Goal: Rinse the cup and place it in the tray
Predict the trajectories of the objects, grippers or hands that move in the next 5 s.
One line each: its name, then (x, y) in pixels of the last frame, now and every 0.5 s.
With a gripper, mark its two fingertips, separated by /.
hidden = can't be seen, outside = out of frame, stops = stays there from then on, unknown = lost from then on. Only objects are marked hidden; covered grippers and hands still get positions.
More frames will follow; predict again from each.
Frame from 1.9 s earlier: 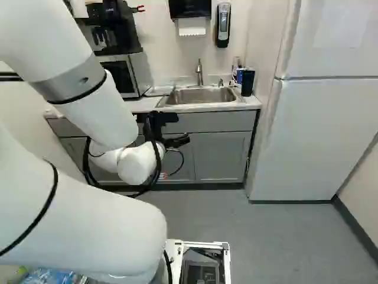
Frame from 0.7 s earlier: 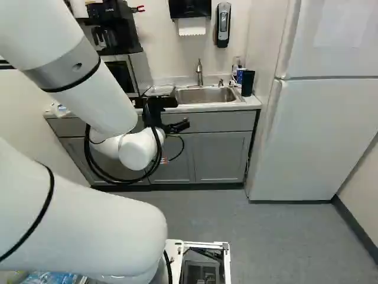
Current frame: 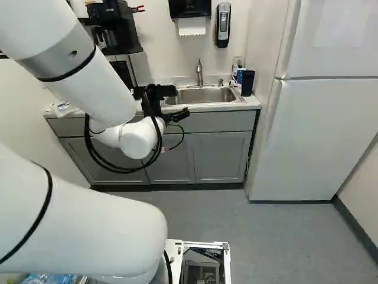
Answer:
black two-finger gripper: (158, 111)/(187, 109) (158, 102)/(187, 100) (158, 93)/(187, 92) (158, 86)/(187, 85) (158, 79)/(187, 78) (158, 74)/(187, 73) (157, 69)/(187, 67) (157, 64)/(187, 62) (157, 59)/(187, 57) (157, 55)/(187, 53) (156, 51)/(187, 49)

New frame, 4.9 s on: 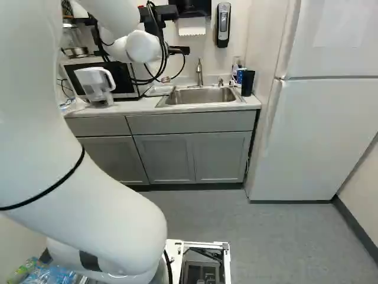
metal faucet handle: (200, 63) (200, 63) (200, 63) (200, 63) (200, 63) (200, 63) (198, 63) (197, 63) (194, 64) (184, 64) (172, 65)
black two-finger gripper: (157, 51)/(187, 50) (156, 48)/(187, 47) (156, 45)/(187, 43) (155, 42)/(186, 39) (154, 39)/(186, 36) stops

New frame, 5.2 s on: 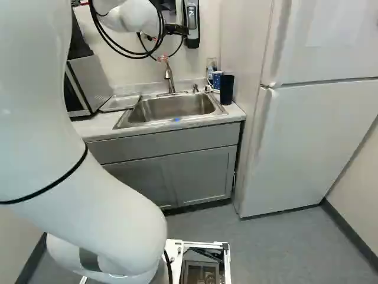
metal faucet handle: (168, 66) (165, 67) (162, 68) (159, 69) stops
black two-finger gripper: (154, 38)/(185, 35) (154, 38)/(185, 35) (154, 38)/(185, 35) (155, 39)/(186, 35) (155, 39)/(186, 35) (155, 39)/(185, 35) (154, 47)/(183, 44) (153, 54)/(182, 52) (154, 61)/(183, 59) (155, 64)/(183, 63) (156, 67)/(183, 65)

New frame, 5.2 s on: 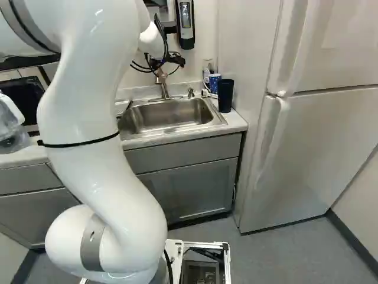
black two-finger gripper: (157, 67)/(182, 66) (157, 66)/(182, 64) (157, 65)/(182, 63) (156, 64)/(181, 62) (154, 64)/(180, 63) (148, 67)/(176, 65) (144, 70)/(171, 67) (142, 75)/(171, 73) (143, 80)/(171, 78) (143, 87)/(170, 84) (142, 92)/(170, 89)

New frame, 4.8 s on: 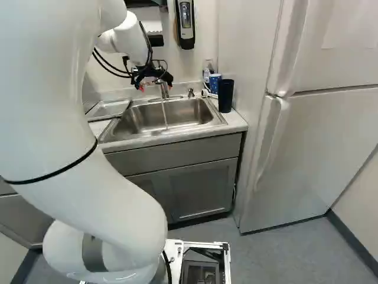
black two-finger gripper: (142, 91)/(170, 89) (143, 93)/(171, 91) (144, 95)/(172, 92) (149, 95)/(176, 93) (157, 95)/(185, 94) (164, 97)/(192, 96) (166, 97)/(194, 97) (168, 95)/(196, 99) (173, 95)/(200, 102) (179, 96)/(205, 104) (183, 93)/(207, 103)

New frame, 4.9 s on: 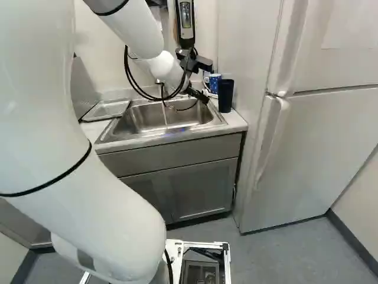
black two-finger gripper: (182, 93)/(207, 104) (187, 91)/(210, 99) (193, 92)/(216, 100) (201, 94)/(224, 99) (209, 95)/(234, 97) (211, 93)/(235, 97) (211, 91)/(234, 99) (211, 88)/(231, 100) (211, 88)/(230, 102) (210, 90)/(232, 98) (210, 92)/(234, 96)

